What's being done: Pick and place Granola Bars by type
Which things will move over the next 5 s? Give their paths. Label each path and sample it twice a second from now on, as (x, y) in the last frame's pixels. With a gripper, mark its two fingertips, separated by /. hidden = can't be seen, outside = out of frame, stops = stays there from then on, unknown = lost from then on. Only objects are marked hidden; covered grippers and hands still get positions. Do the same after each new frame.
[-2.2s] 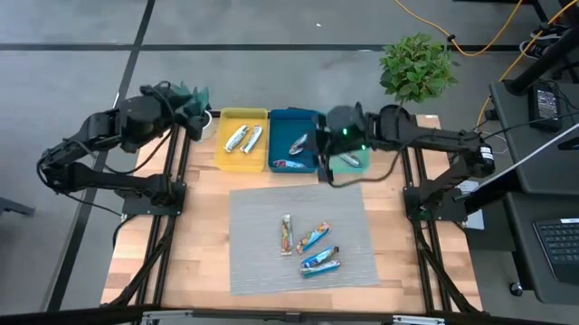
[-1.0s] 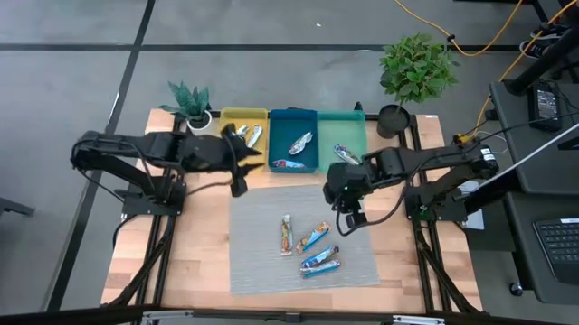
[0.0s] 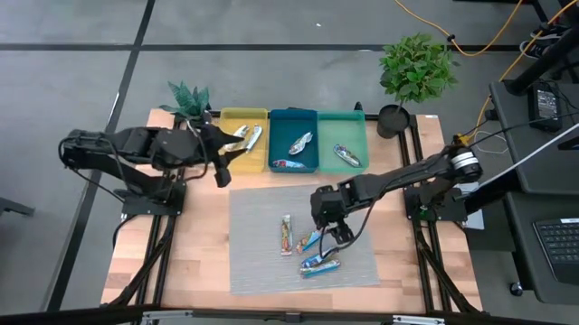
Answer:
orange and blue granola bar: (313, 237) (313, 237) (313, 237) (312, 235) (307, 223) (302, 196) (290, 166) (287, 152) (288, 144) stops
robot's left gripper: (245, 140)/(248, 149) (237, 137)/(240, 146) (236, 138)/(238, 147) (236, 138)/(239, 147) (236, 138)/(239, 147) (236, 139)/(239, 148) (245, 147)/(247, 155) (258, 139)/(262, 156) (271, 138)/(277, 161) (275, 137)/(281, 158) (277, 142)/(280, 152)
robot's right gripper: (328, 232)/(321, 215) (315, 240)/(308, 224) (317, 245)/(312, 230) (314, 240)/(312, 231) (311, 230)/(310, 225) (305, 198)/(306, 193) (288, 170)/(289, 165) (280, 156)/(281, 150) (279, 149)/(279, 143) stops

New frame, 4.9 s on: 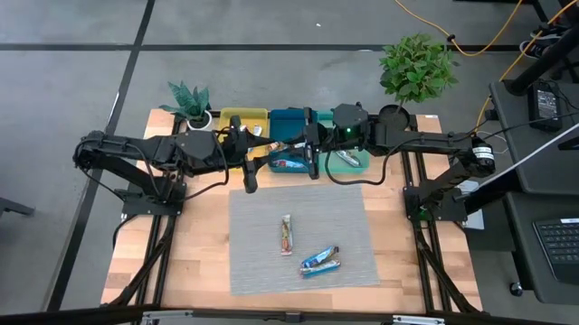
orange and blue granola bar: (286, 146) (286, 146) (286, 147) (286, 149) (286, 152) (262, 146) (248, 134) (239, 126) (236, 127) (237, 134) (238, 140)
robot's left gripper: (276, 141)/(280, 153) (277, 145)/(279, 150) (277, 146)/(278, 149) (277, 147)/(278, 149) (278, 150)/(278, 151) (266, 148)/(267, 150) (249, 130)/(250, 131) (241, 112)/(242, 113) (237, 116)/(238, 117) (240, 125)/(241, 125) (243, 132)/(243, 133)
robot's right gripper: (279, 150)/(279, 144) (279, 150)/(278, 144) (279, 152)/(278, 146) (283, 155)/(282, 149) (286, 158)/(283, 140) (301, 150)/(302, 126) (308, 154)/(309, 131) (309, 156)/(309, 131) (313, 158)/(312, 135) (316, 161)/(315, 138) (316, 162)/(315, 138)

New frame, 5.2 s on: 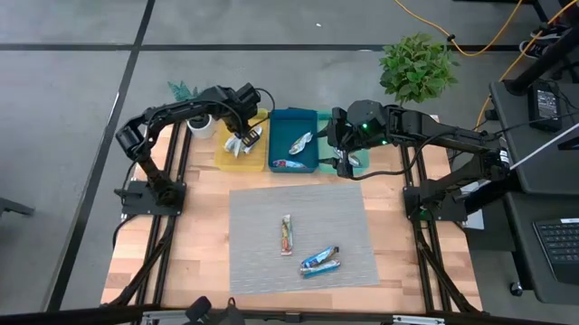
robot's left gripper: (243, 133)/(245, 135) (240, 130)/(245, 136) (239, 121)/(245, 127) (230, 117)/(235, 124) (220, 117)/(224, 125) (223, 124)/(227, 133) (223, 125)/(227, 134) stops
robot's right gripper: (316, 162)/(315, 138) (316, 162)/(315, 138) (324, 167)/(322, 144) (335, 185)/(329, 163) (334, 193)/(329, 170) (343, 232)/(336, 209) (331, 250)/(328, 229) (329, 262)/(326, 242) (327, 259)/(325, 240) (327, 254)/(326, 240) (326, 248)/(326, 245)

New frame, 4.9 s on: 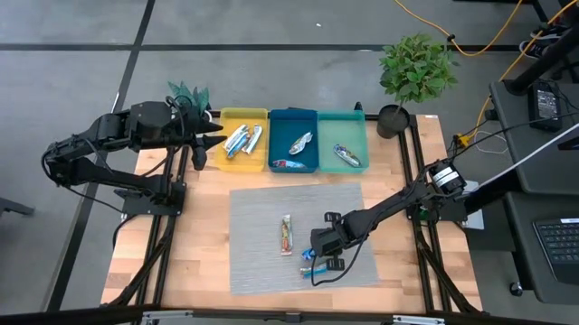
bright blue granola bar: (320, 251) (318, 248) (308, 214) (319, 175) (337, 128) (353, 96) (345, 106) (340, 121) (342, 129) (344, 132) (344, 134)
robot's right gripper: (326, 248)/(326, 245) (323, 245)/(323, 242) (315, 215)/(316, 213) (327, 178)/(328, 175) (343, 134)/(345, 132) (357, 104)/(359, 102) (351, 111)/(353, 110) (346, 126)/(348, 125) (348, 134)/(349, 133) (349, 138)/(351, 137) (347, 140)/(350, 137)

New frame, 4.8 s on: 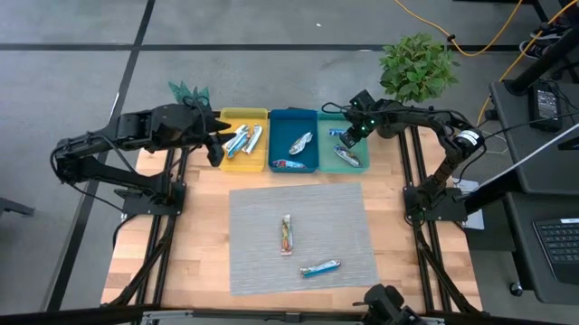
teal and silver granola bar: (320, 268) (320, 268) (320, 268) (320, 268) (320, 268) (320, 268) (320, 268) (320, 268) (322, 265) (322, 268) (307, 220)
robot's left gripper: (231, 127)/(236, 134) (234, 128)/(239, 136) (235, 129)/(239, 137) (235, 130)/(238, 139) (236, 133)/(239, 142) (236, 134)/(239, 143) (236, 138)/(238, 148) stops
robot's right gripper: (349, 138)/(350, 137) (344, 138)/(350, 133) (337, 139)/(339, 131) (348, 194)/(343, 184) (342, 220)/(337, 210) (340, 263)/(334, 253) (331, 279)/(326, 264) (331, 272)/(331, 253) (333, 265)/(333, 254) (330, 264)/(330, 261) (328, 222)/(328, 220)

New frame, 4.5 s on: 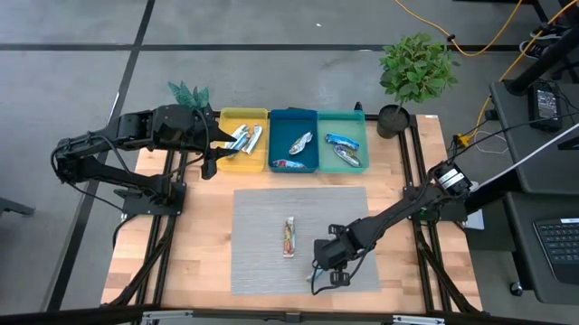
teal and silver granola bar: (322, 268) (307, 220) (293, 172) (284, 141) (285, 133) (285, 129) (282, 129) (279, 127) stops
robot's left gripper: (237, 141)/(238, 151) (237, 141)/(238, 151) (243, 136)/(244, 146) (266, 141)/(266, 152) (280, 122)/(283, 142) (286, 116)/(290, 140) (289, 116)/(294, 138) (287, 114)/(292, 127) (288, 121)/(289, 123) stops
robot's right gripper: (330, 264)/(330, 261) (328, 222)/(328, 220) (310, 158)/(311, 156) (289, 136)/(290, 134) (292, 129)/(292, 127) (292, 125)/(292, 123) (286, 131)/(285, 129) stops

